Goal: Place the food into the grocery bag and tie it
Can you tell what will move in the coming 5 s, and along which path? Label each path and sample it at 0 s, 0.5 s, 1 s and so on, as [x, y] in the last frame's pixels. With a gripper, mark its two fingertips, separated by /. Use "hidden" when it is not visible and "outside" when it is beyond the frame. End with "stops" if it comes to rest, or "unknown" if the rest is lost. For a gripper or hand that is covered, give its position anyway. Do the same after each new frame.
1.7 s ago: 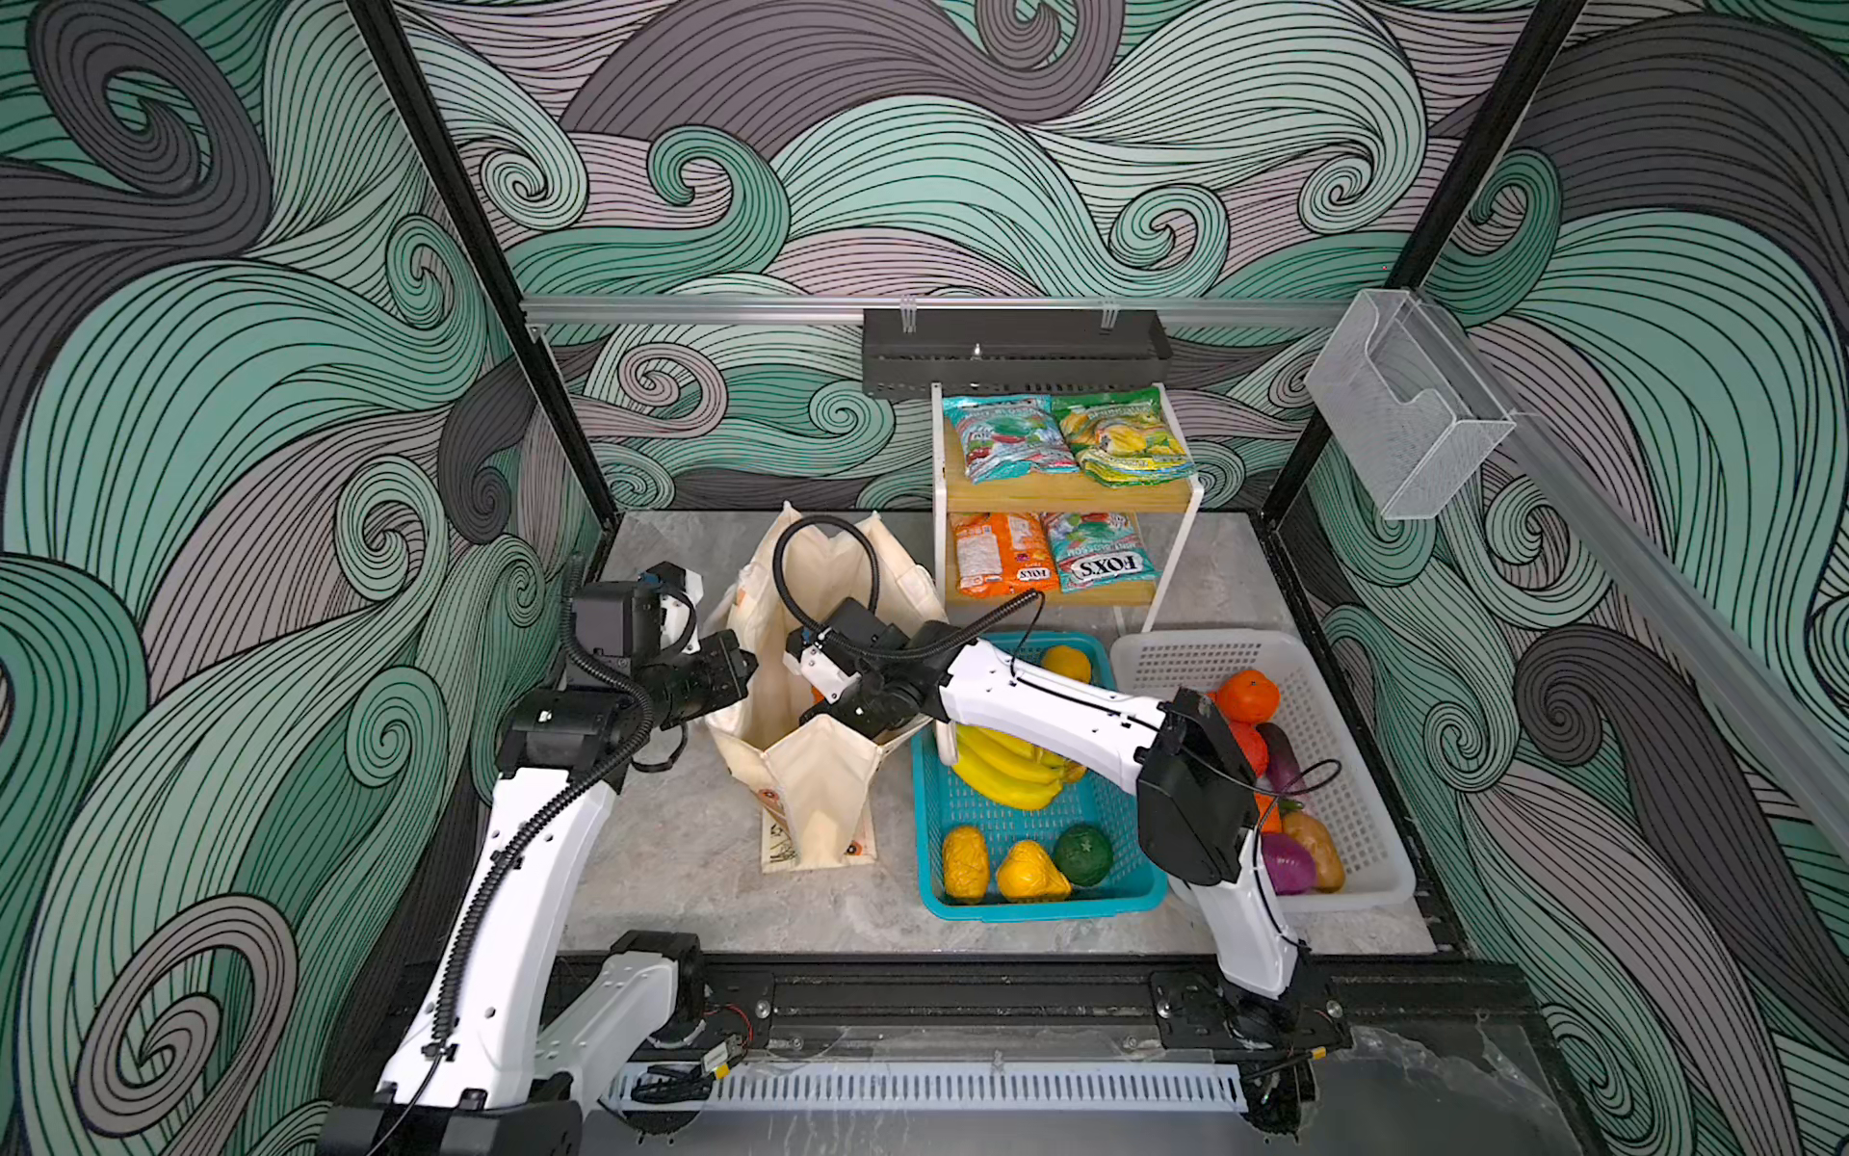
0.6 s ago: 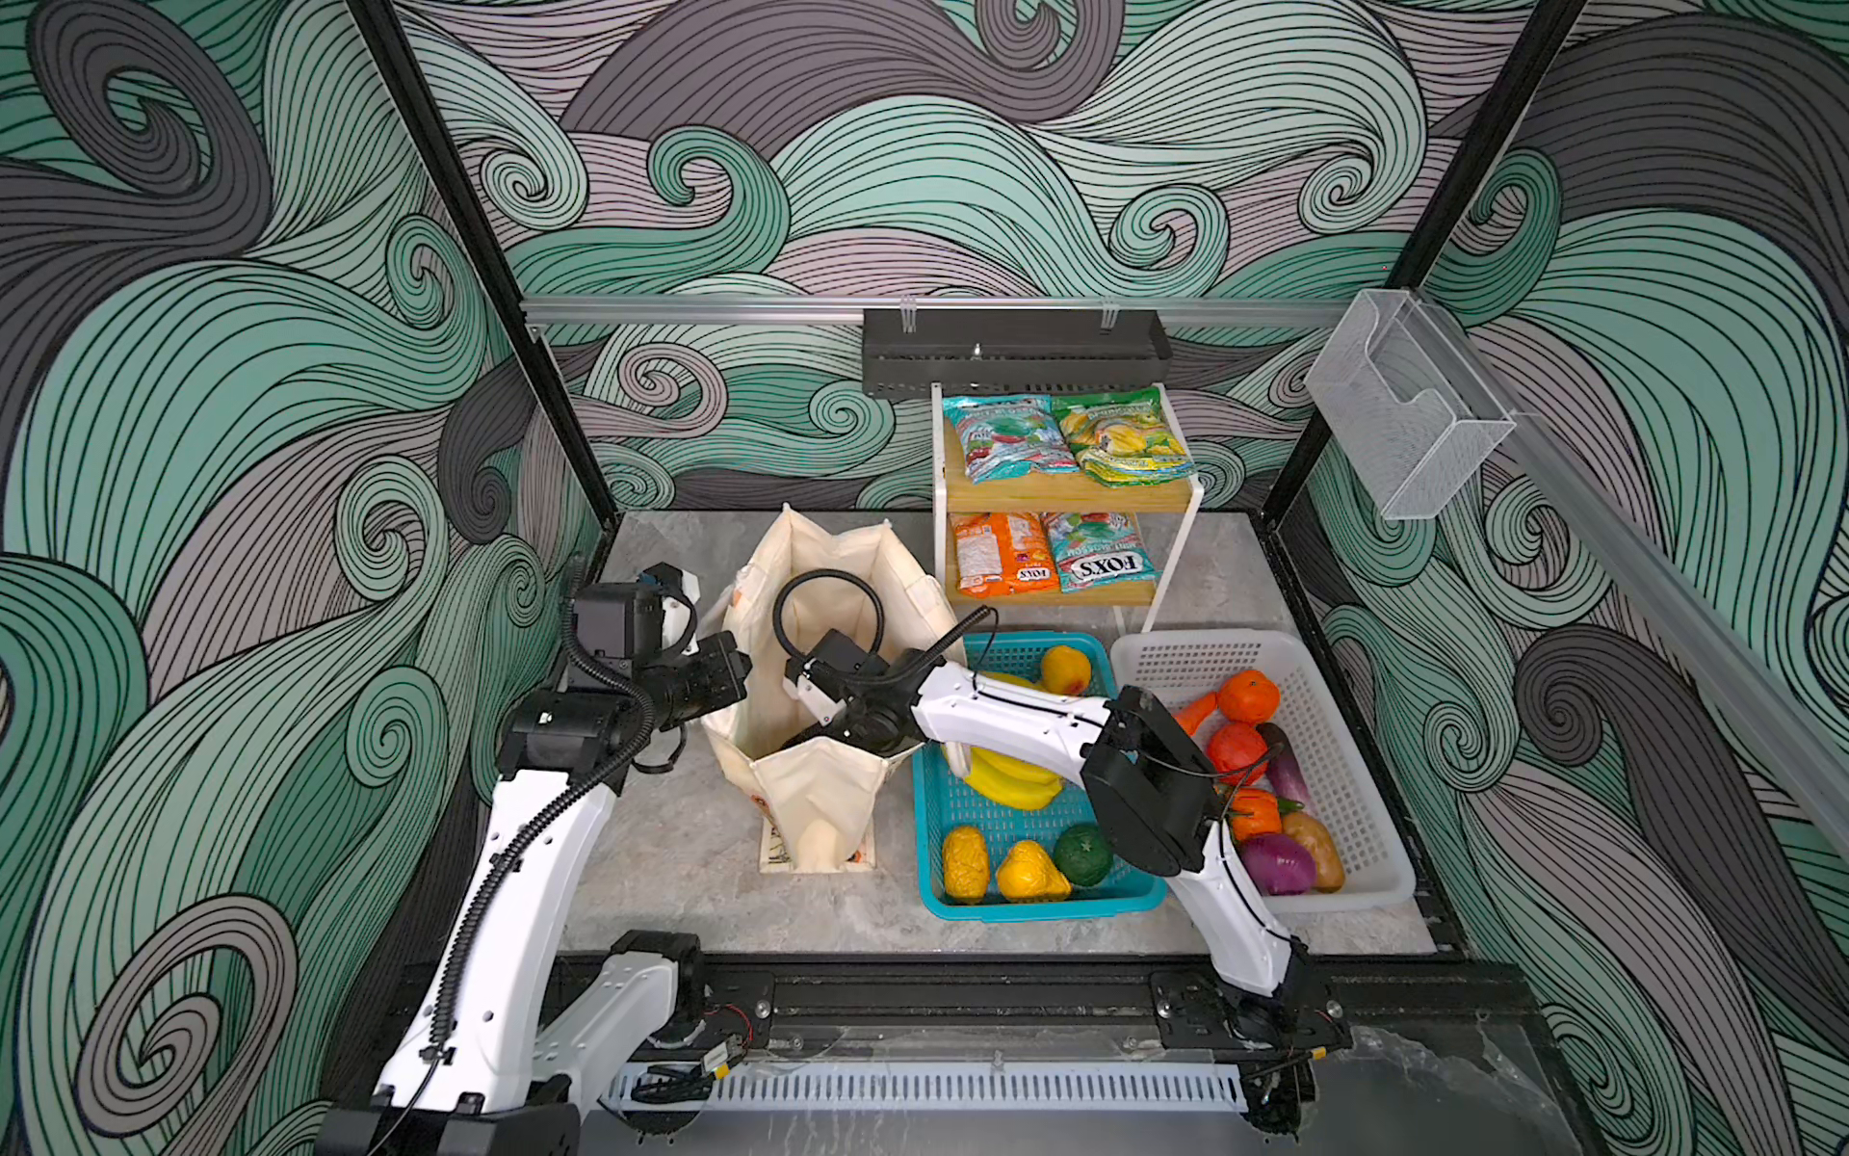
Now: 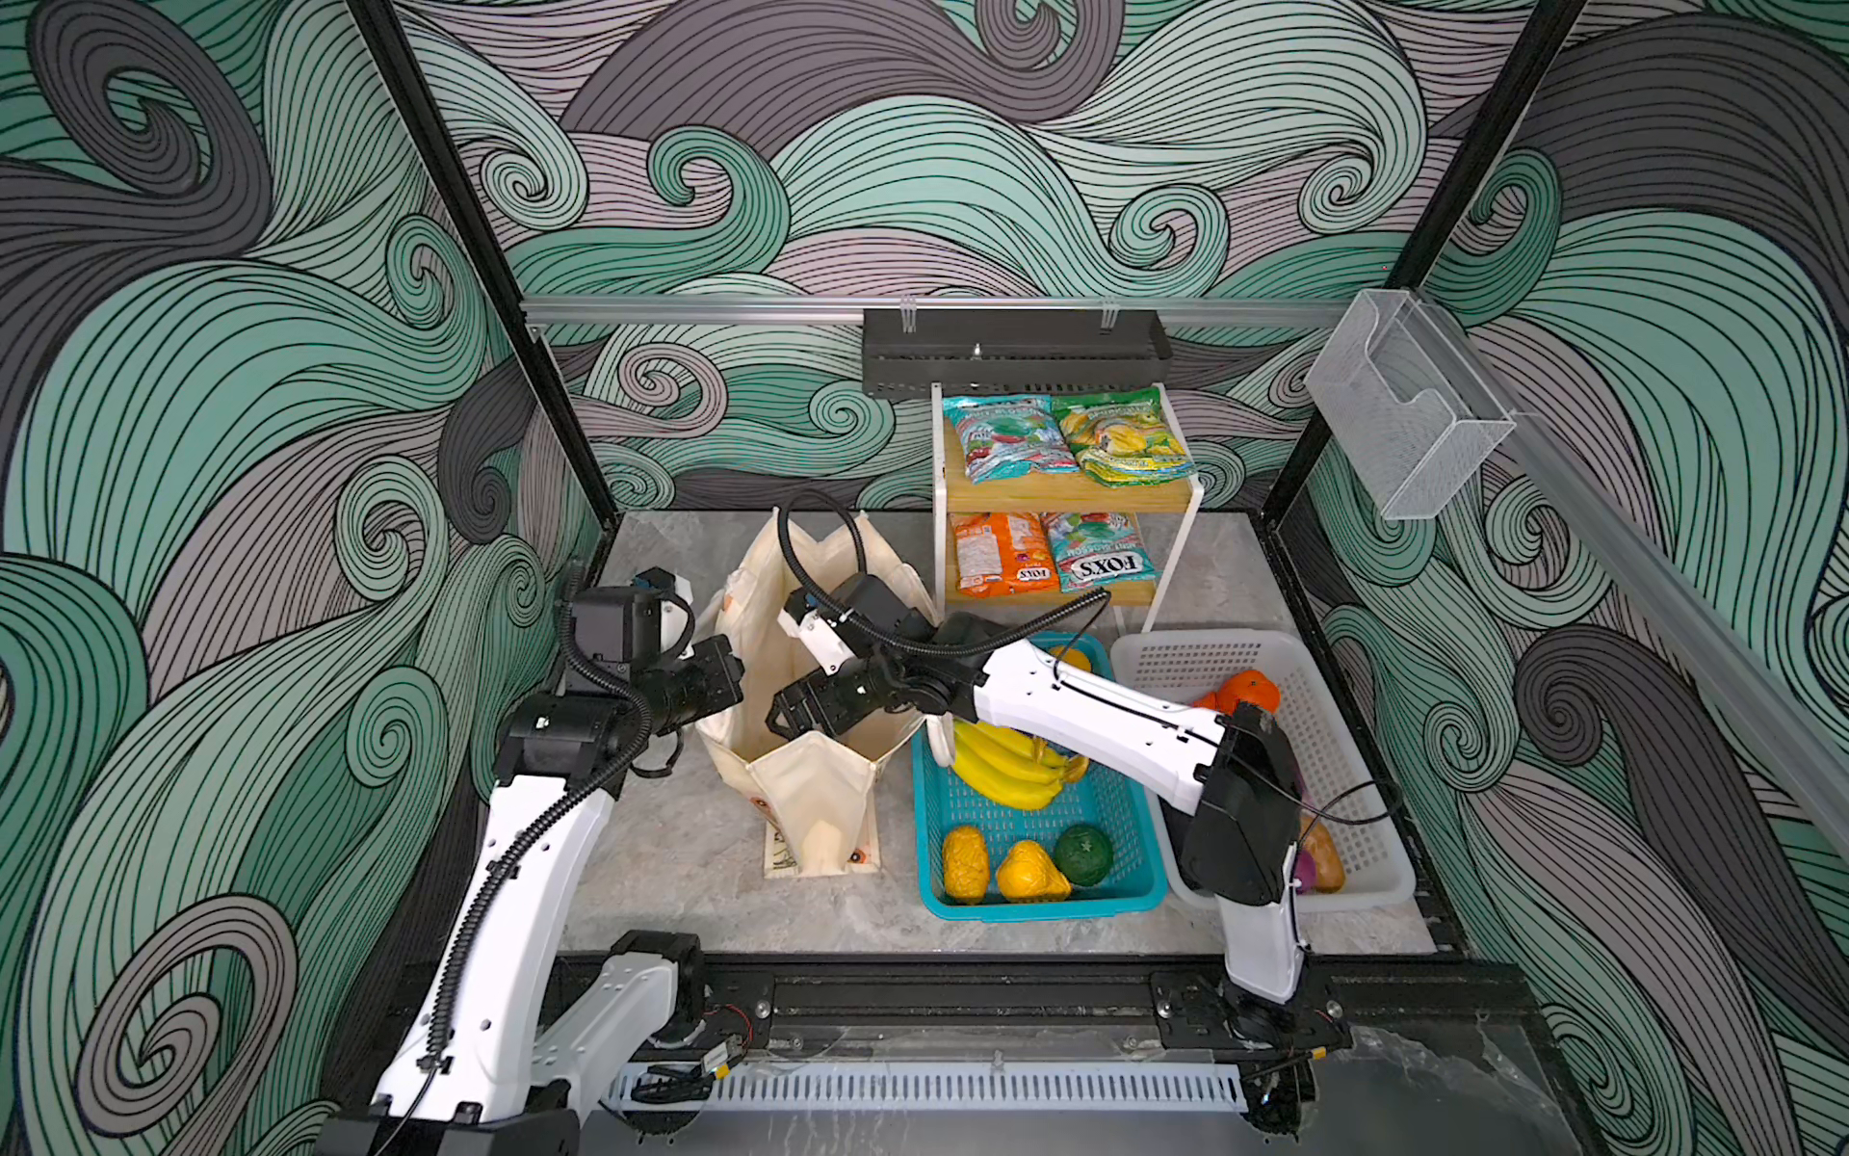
robot's right gripper: [771, 724]/[828, 687] [792, 667]/[853, 625] [989, 651]/[1052, 631] [1042, 740]/[1103, 741] [1037, 765]/[1092, 771] [1033, 770]/[1078, 775] [1039, 766]/[1061, 769] [1044, 770]/[1052, 770] [1045, 778]/[1051, 778] [1049, 782]/[1055, 782] [1056, 794]/[1062, 794]

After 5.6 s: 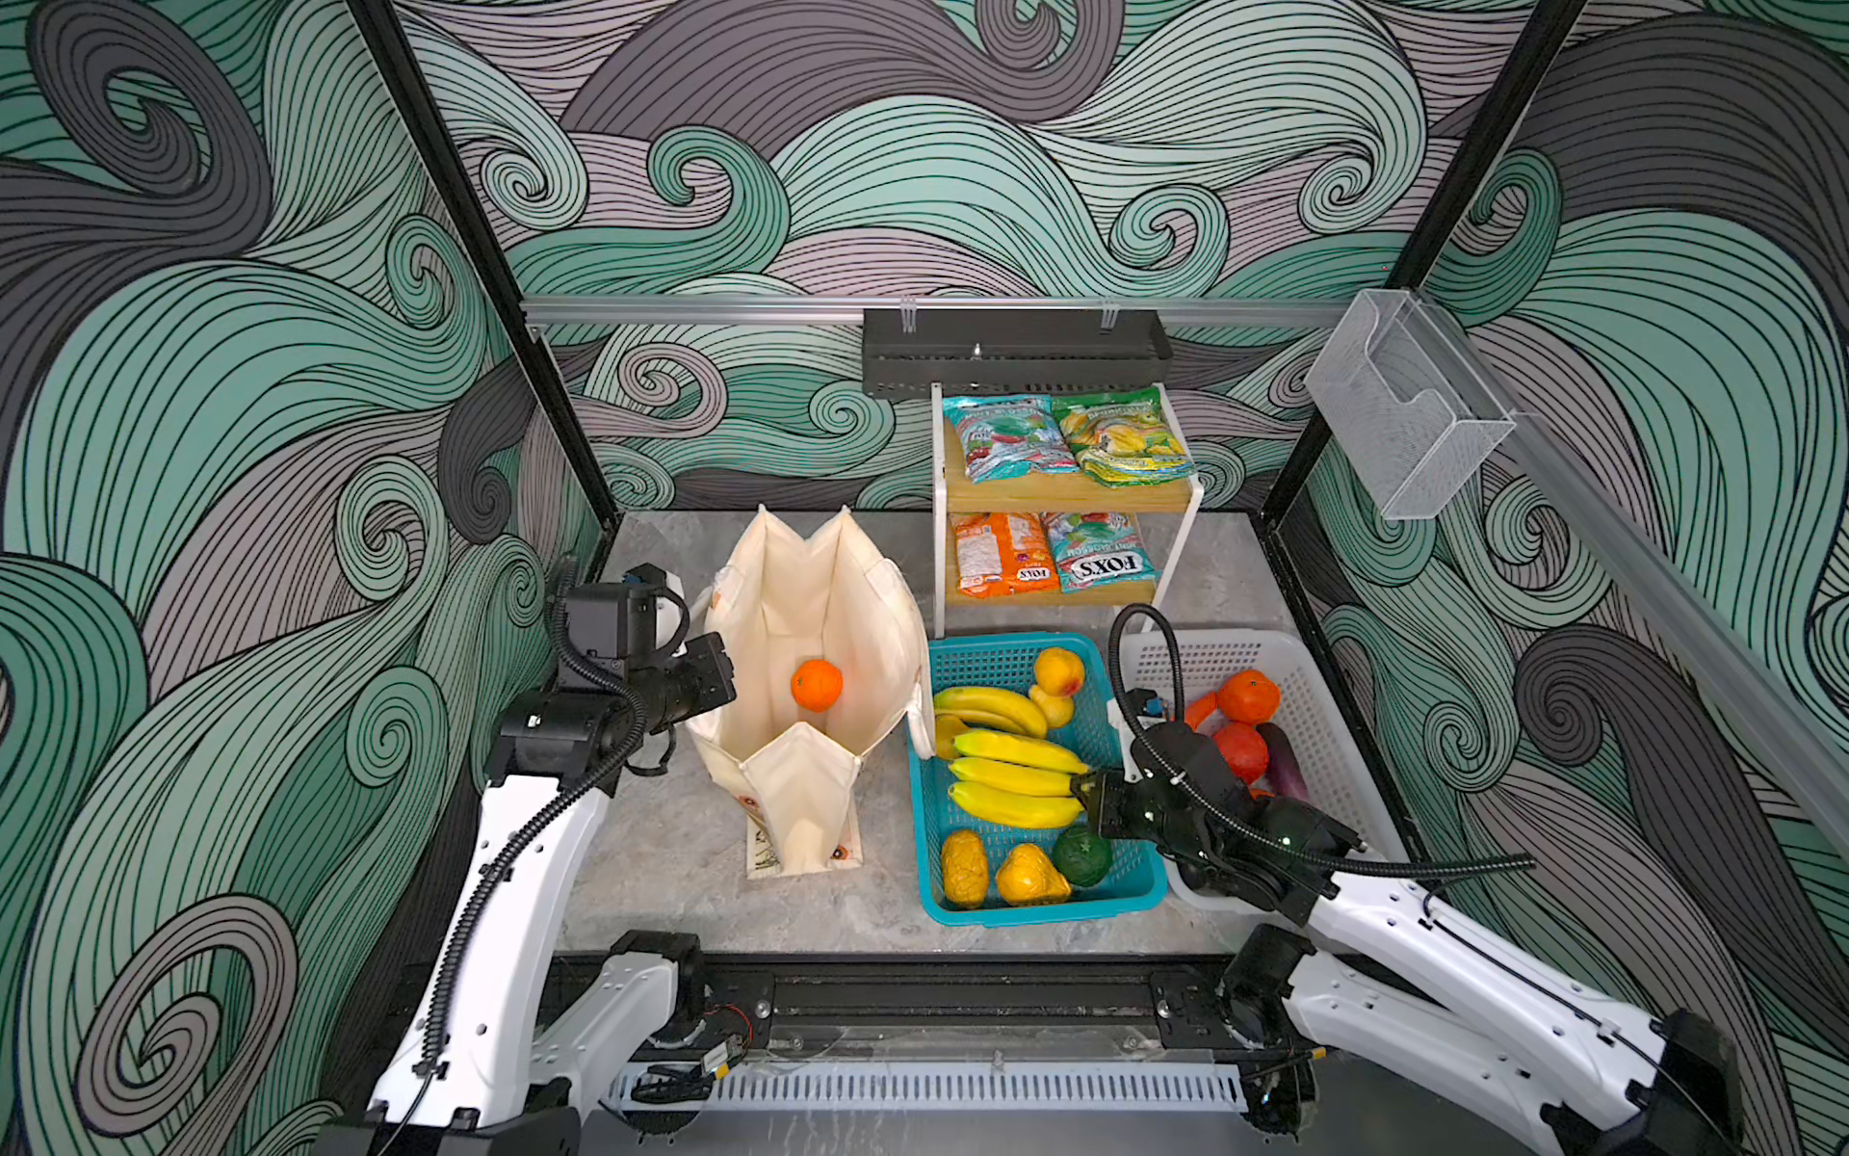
bunch of yellow bananas: [1017, 777] [1011, 724] [980, 653] [895, 624] [847, 676] [842, 712] [839, 722] [836, 725] [832, 728] [831, 718] [829, 713]
robot's right gripper: [1073, 785]/[1079, 786] [1069, 746]/[1076, 746] [1051, 647]/[1057, 646] [954, 590]/[959, 586] [899, 652]/[904, 646] [874, 681]/[878, 676] [862, 699]/[866, 694] [856, 705]/[860, 701] [847, 723]/[870, 699] [833, 695]/[890, 649] [910, 676]/[962, 655]

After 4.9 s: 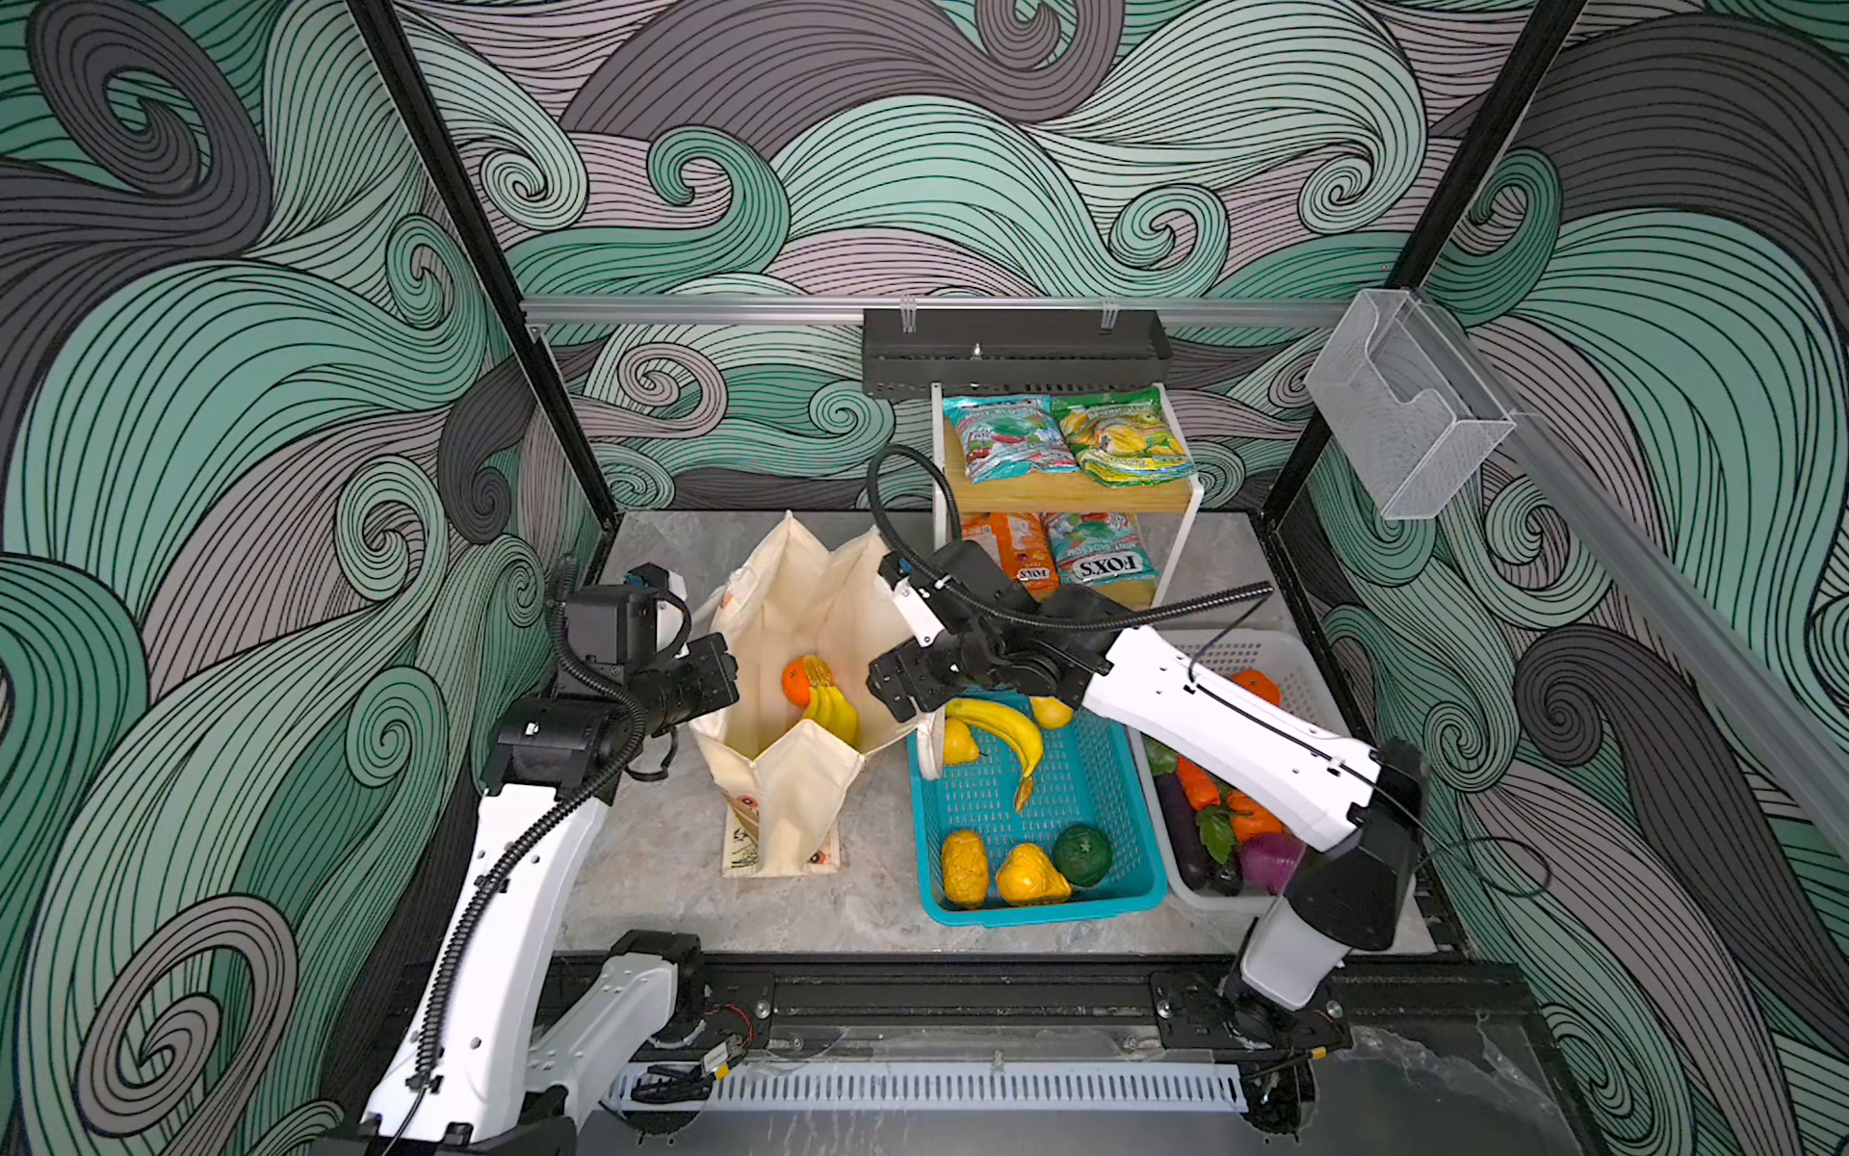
robot's left gripper: [731, 664]/[733, 664] [732, 664]/[734, 664] [680, 646]/[682, 645] [634, 657]/[636, 656] [705, 668]/[711, 666] [669, 629]/[713, 612] [701, 645]/[702, 644] stops
robot's right gripper: [872, 684]/[932, 647] [916, 672]/[943, 667] [921, 661]/[922, 661] [951, 666]/[952, 665] [911, 668]/[911, 668] [901, 670]/[902, 669] [901, 668]/[906, 666] [909, 639]/[974, 610] [1093, 534]/[1167, 532] [1060, 474]/[1110, 475] [1042, 433]/[1074, 432]

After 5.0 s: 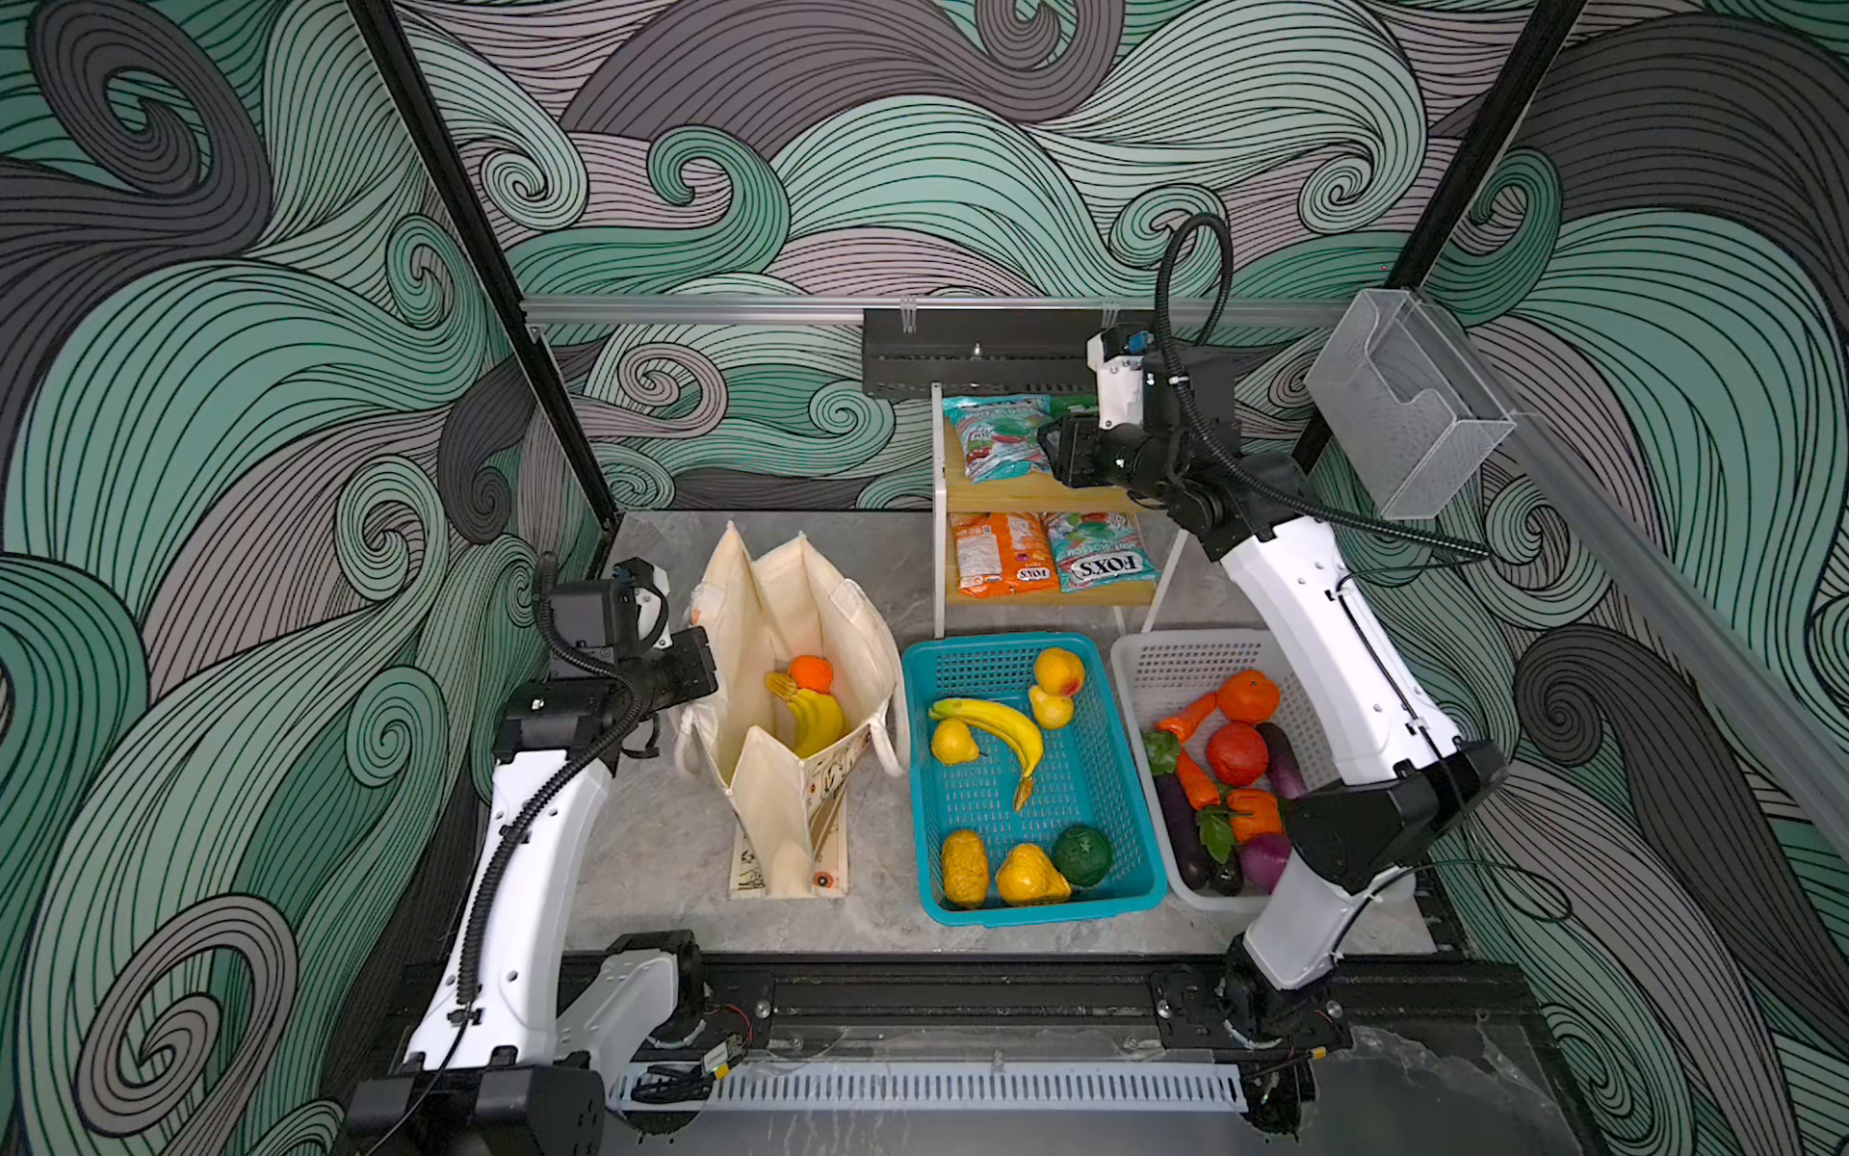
robot's right gripper: [1042, 433]/[1074, 432] [1025, 451]/[1054, 451] [1041, 449]/[1073, 451] [1034, 459]/[1065, 463] [1023, 470]/[1062, 477] [1033, 462]/[1052, 468] [1043, 455]/[1043, 455] [1039, 466]/[1053, 472] [1044, 451]/[1061, 462] [1040, 462]/[1047, 467] [1037, 457]/[1038, 457]

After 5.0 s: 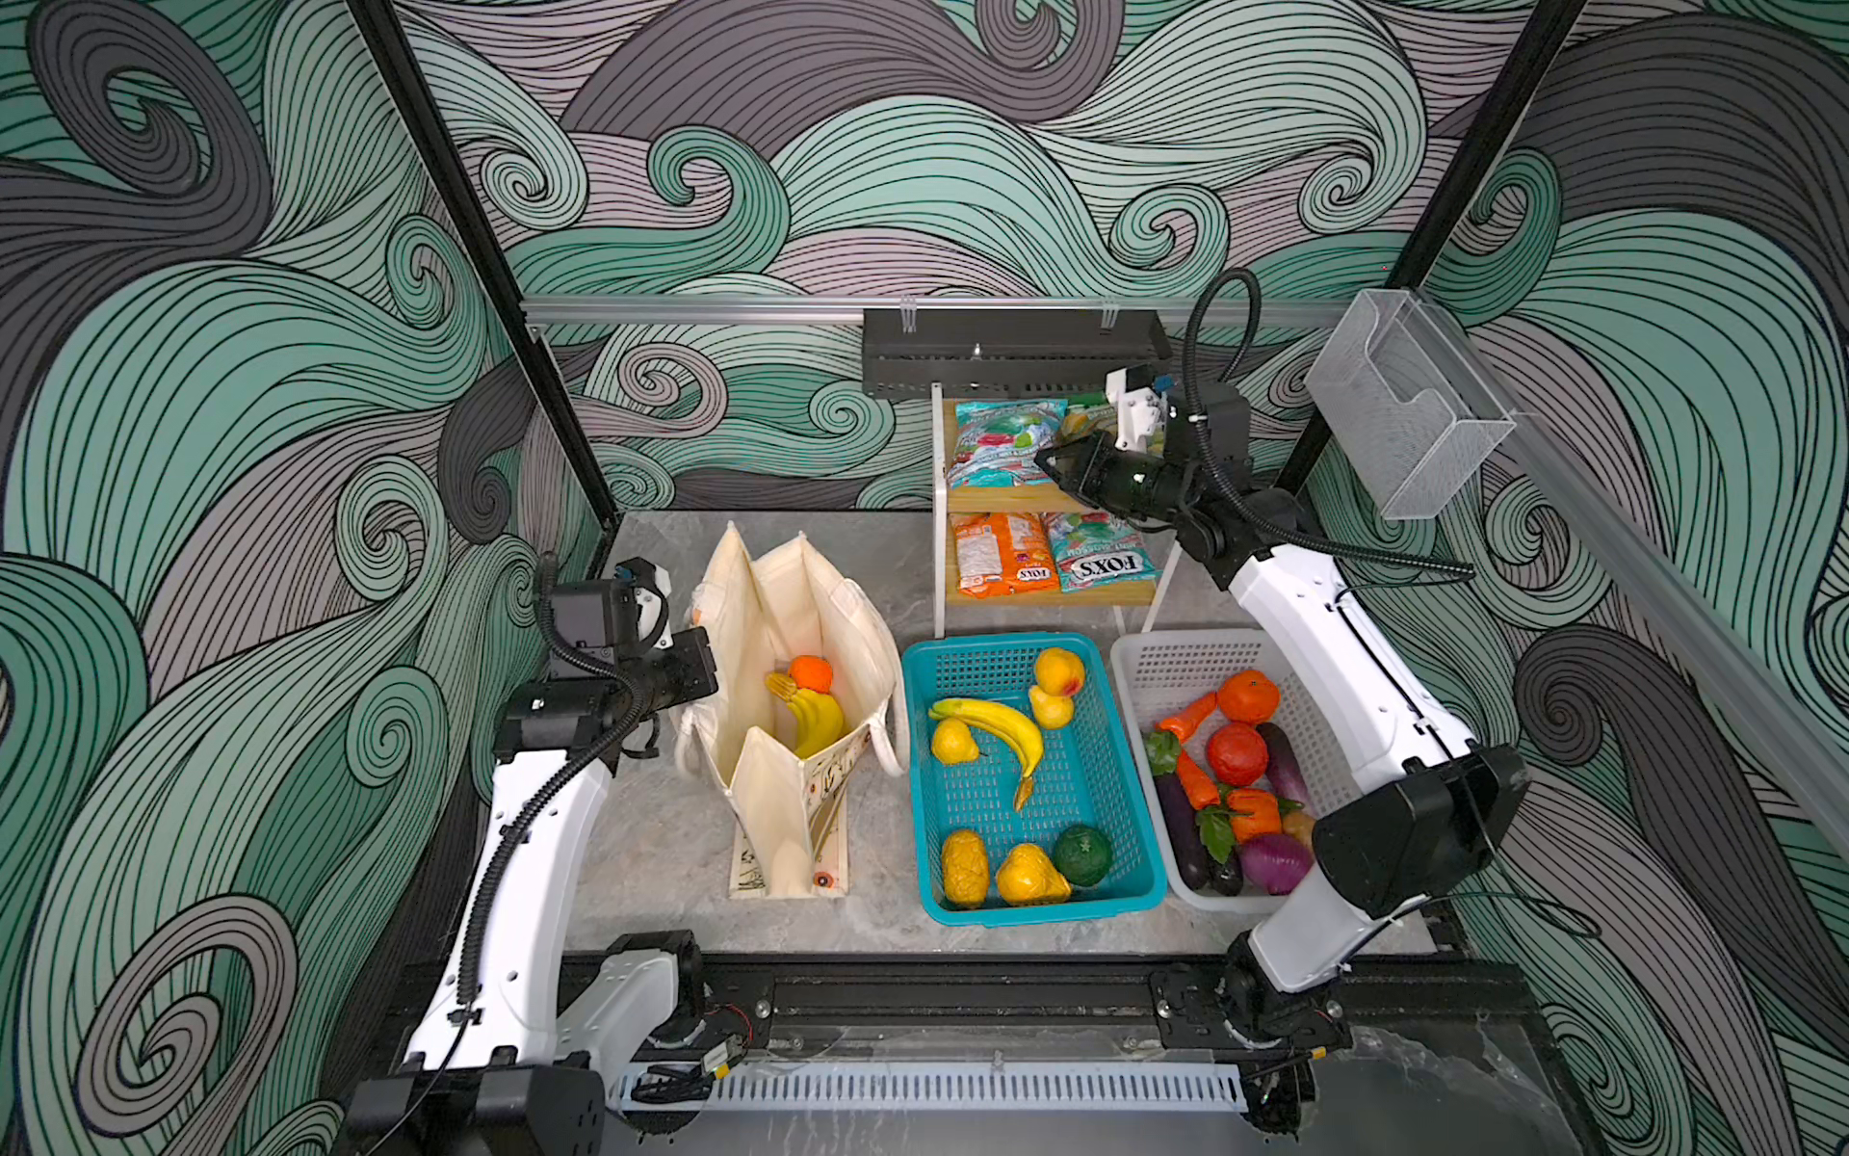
teal and red candy packet: [1008, 442] [1014, 465] [944, 527] [832, 621] [806, 662] [789, 694] [803, 673] stops
robot's right gripper: [1037, 457]/[1038, 457] [1043, 441]/[1044, 442] [966, 505]/[966, 505] [819, 606]/[820, 605] [809, 651]/[809, 651] [790, 667]/[791, 667] [823, 653]/[824, 652] [824, 666]/[842, 658] [818, 656]/[876, 631] [878, 629]/[946, 595] [1069, 509]/[1147, 500]

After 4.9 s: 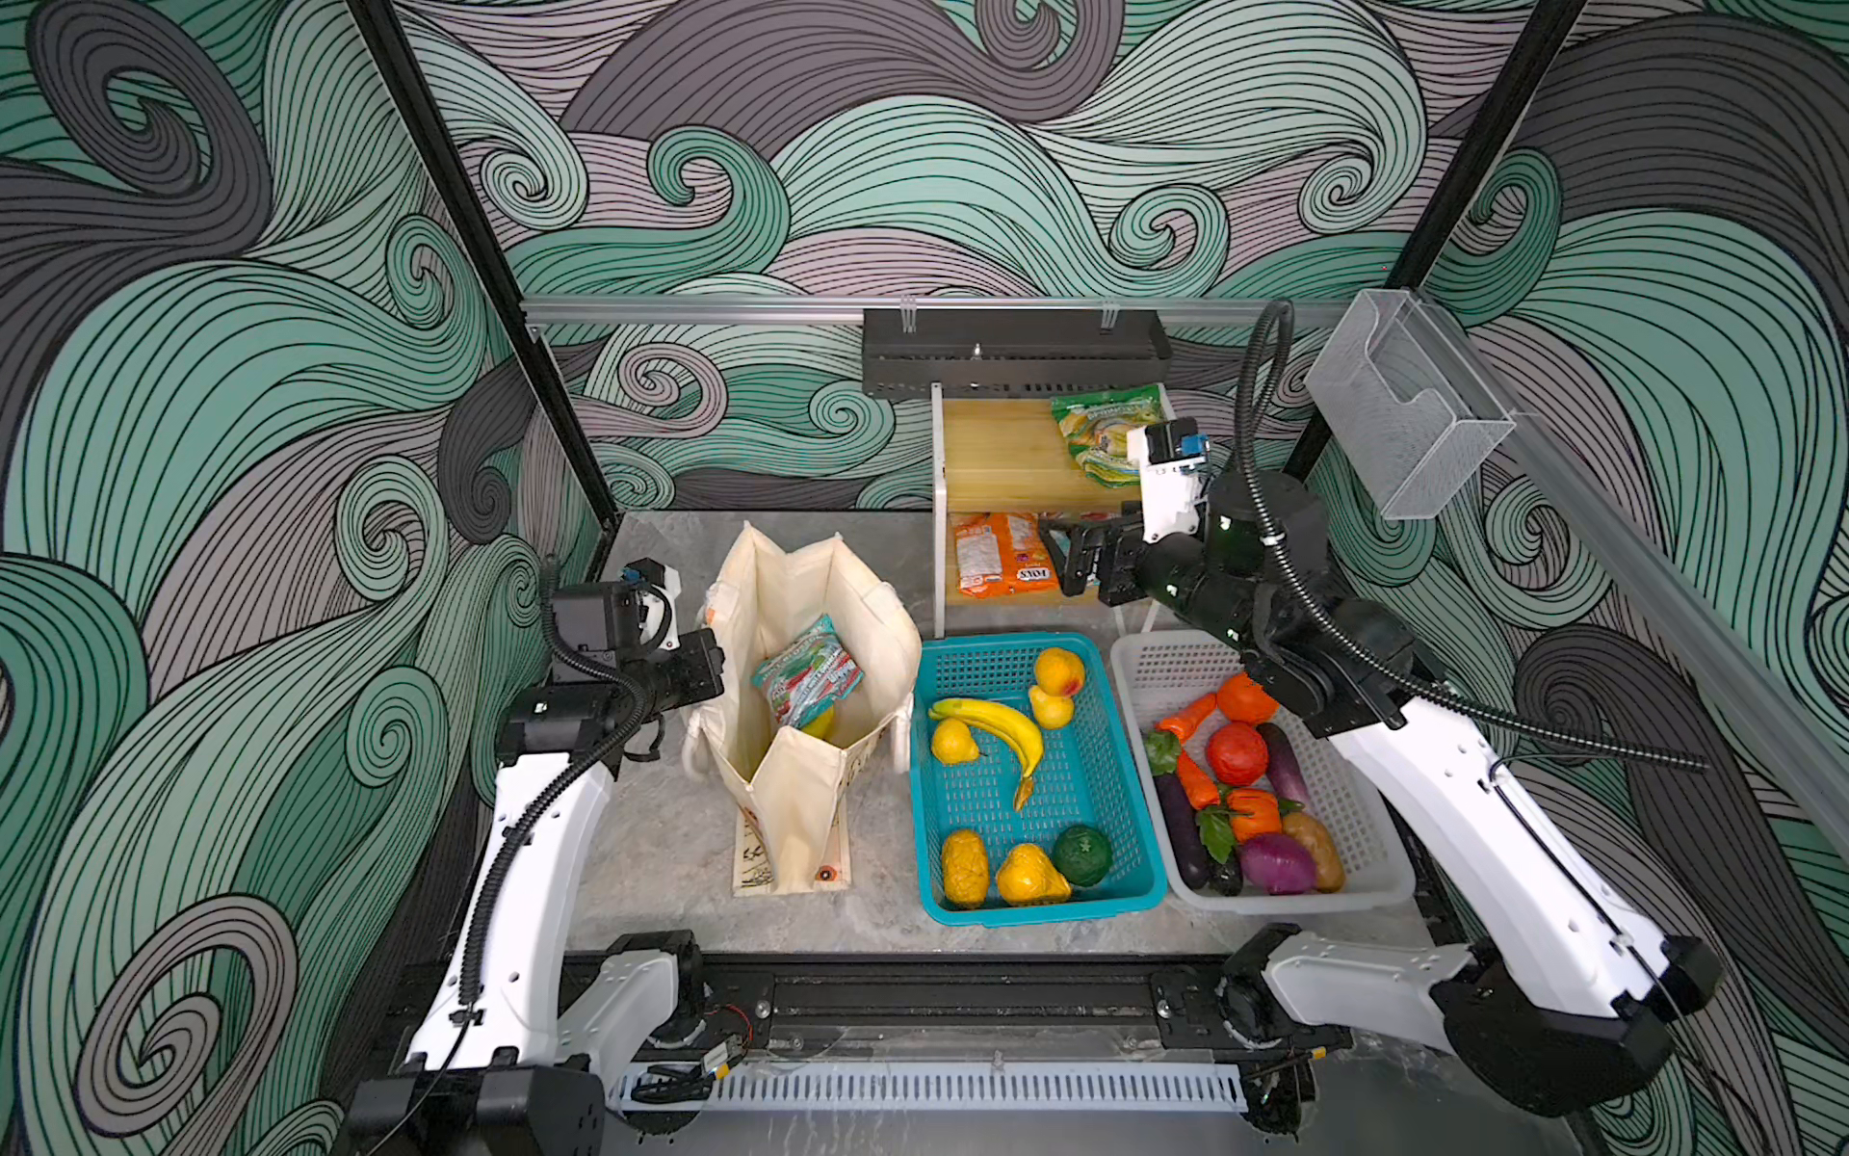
robot's right gripper: [1042, 524]/[1119, 509] [1140, 459]/[1211, 467] [1141, 443]/[1190, 452] [1101, 452]/[1144, 460] [1066, 453]/[1113, 458] [1091, 437]/[1143, 444] [1053, 445]/[1100, 451] [1006, 457]/[1051, 462] [1093, 446]/[1161, 459] [1106, 454]/[1153, 470] [1098, 462]/[1138, 478]

